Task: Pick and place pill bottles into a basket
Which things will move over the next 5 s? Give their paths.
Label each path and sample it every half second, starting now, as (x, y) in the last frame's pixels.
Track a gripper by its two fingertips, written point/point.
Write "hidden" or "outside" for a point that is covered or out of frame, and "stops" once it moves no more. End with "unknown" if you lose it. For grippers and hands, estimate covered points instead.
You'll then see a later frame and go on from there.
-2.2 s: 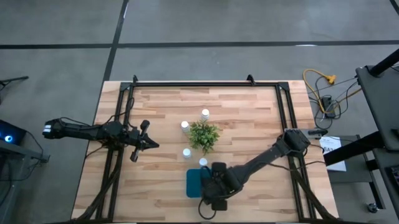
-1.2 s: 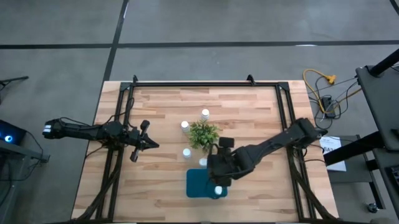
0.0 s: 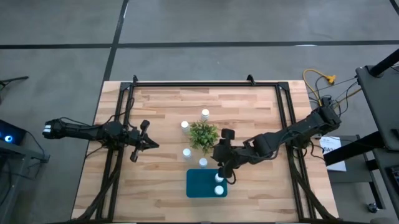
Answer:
robot's right gripper: (211, 155)/(212, 148) (211, 140)/(212, 132) (213, 112)/(214, 105) (215, 94)/(217, 87) (211, 94)/(213, 87) (209, 97)/(211, 88) (208, 105)/(208, 96) (205, 111)/(205, 103) stops

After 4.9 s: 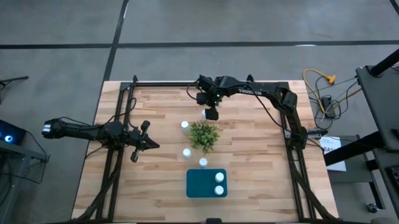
robot's right gripper: (205, 113)/(205, 105) (205, 114)/(204, 106) (204, 115)/(204, 107) (205, 114)/(205, 106) (204, 111)/(204, 102) (208, 99)/(208, 91) (217, 96)/(217, 88) (222, 96)/(222, 88) (222, 95)/(222, 83) (221, 92)/(223, 81) (222, 86)/(223, 75)

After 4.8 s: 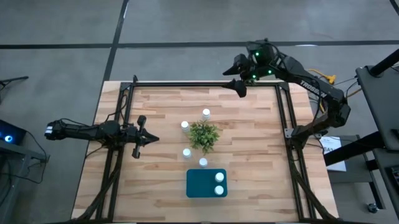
robot's right gripper: (221, 86)/(223, 75) (221, 91)/(222, 81) (209, 95)/(210, 85) (206, 98)/(209, 89) (207, 102)/(210, 93) (209, 110)/(211, 101) (206, 114)/(209, 106) (206, 117)/(209, 109) (203, 118)/(205, 111) stops

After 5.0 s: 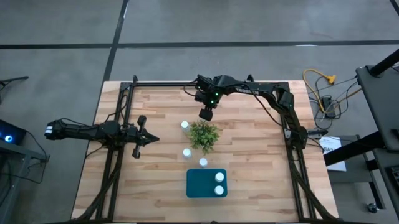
white-capped pill bottle: hidden hidden hidden hidden hidden hidden hidden (200, 104) (200, 125) (199, 136) (198, 148)
robot's right gripper: (202, 117)/(205, 110) (201, 115)/(204, 107) (200, 115)/(203, 107) (203, 123)/(205, 115) (203, 122)/(205, 116) (204, 118)/(205, 114) (207, 106)/(208, 102) (202, 101)/(202, 97) (204, 129)/(203, 124) (207, 136)/(206, 130) (199, 147)/(199, 142)

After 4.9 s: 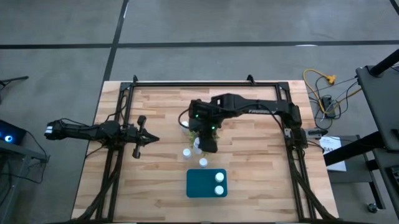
white-capped pill bottle: (198, 146) (201, 156) (204, 165) (201, 165) hidden hidden hidden hidden hidden hidden hidden
robot's right gripper: (200, 146)/(199, 141) (195, 158)/(196, 153) (206, 165)/(205, 158) (202, 164)/(203, 158) (206, 174)/(207, 168) (205, 172)/(206, 167) (206, 172)/(208, 166) (206, 176)/(208, 171) stops

